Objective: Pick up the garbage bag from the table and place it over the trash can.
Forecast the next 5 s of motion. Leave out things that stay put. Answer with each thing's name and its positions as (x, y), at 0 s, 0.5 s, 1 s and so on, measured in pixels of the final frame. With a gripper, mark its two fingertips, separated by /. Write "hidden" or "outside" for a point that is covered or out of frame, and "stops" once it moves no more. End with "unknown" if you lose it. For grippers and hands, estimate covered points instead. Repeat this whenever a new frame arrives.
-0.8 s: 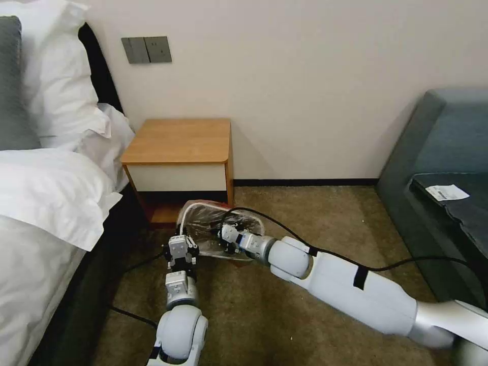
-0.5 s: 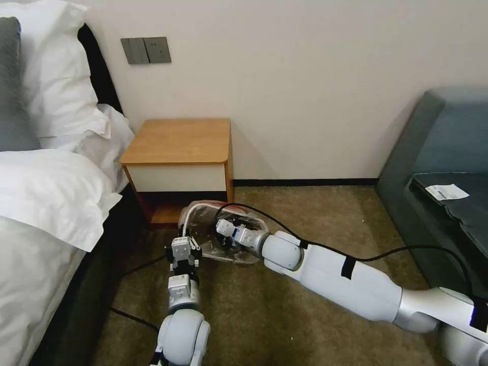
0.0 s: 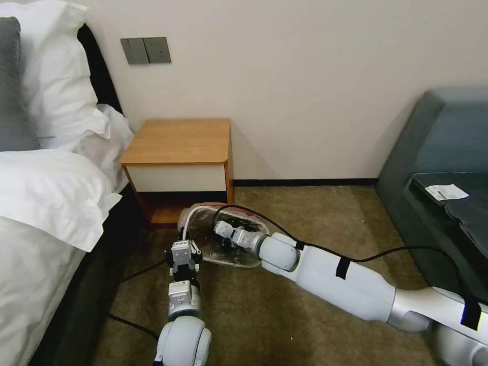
rectangular plastic trash can: (225, 236) (223, 237) (222, 235) (220, 233) (218, 233) (217, 233) (215, 235) (213, 236) (224, 248) (235, 262) (236, 267)
translucent garbage bag with red drawstring: (223, 234) (221, 235) (220, 233) (218, 231) (216, 231) (215, 231) (214, 233) (212, 235) (225, 246) (238, 260) (239, 266)
robot's left gripper: (186, 226)/(187, 226) (186, 227)/(186, 227) (181, 222)/(181, 222) (181, 221)/(182, 221) (180, 224)/(180, 223) (180, 224)/(180, 224) (179, 223)/(179, 223) (172, 228)/(172, 228) (192, 249)/(192, 249) (197, 261)/(197, 261) (193, 267)/(204, 262)
robot's right gripper: (212, 226)/(212, 226) (207, 224)/(207, 224) (206, 223)/(206, 223) (207, 221)/(207, 221) (205, 219)/(205, 219) (201, 219)/(201, 219) (201, 217)/(201, 217) (207, 219)/(207, 220) (274, 186)/(266, 193) (276, 177)/(249, 194) (278, 185)/(243, 201)

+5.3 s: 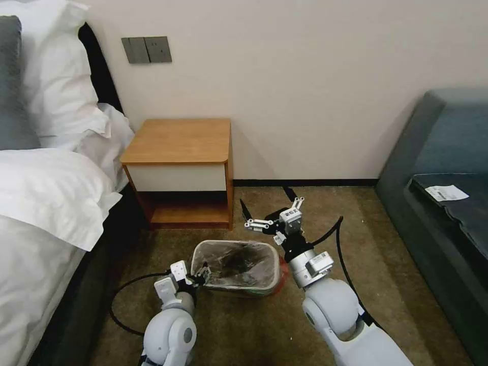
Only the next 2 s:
translucent garbage bag with red drawstring: (239, 267) (237, 261) (236, 257) stops
robot's left gripper: (186, 271)/(206, 263) (180, 272)/(208, 259) (185, 269)/(213, 256) (139, 216)/(172, 212) (137, 212)/(169, 210)
robot's right gripper: (279, 183)/(244, 198) (273, 182)/(238, 195) (272, 180)/(236, 193) (287, 212)/(254, 219) (290, 217)/(257, 223)

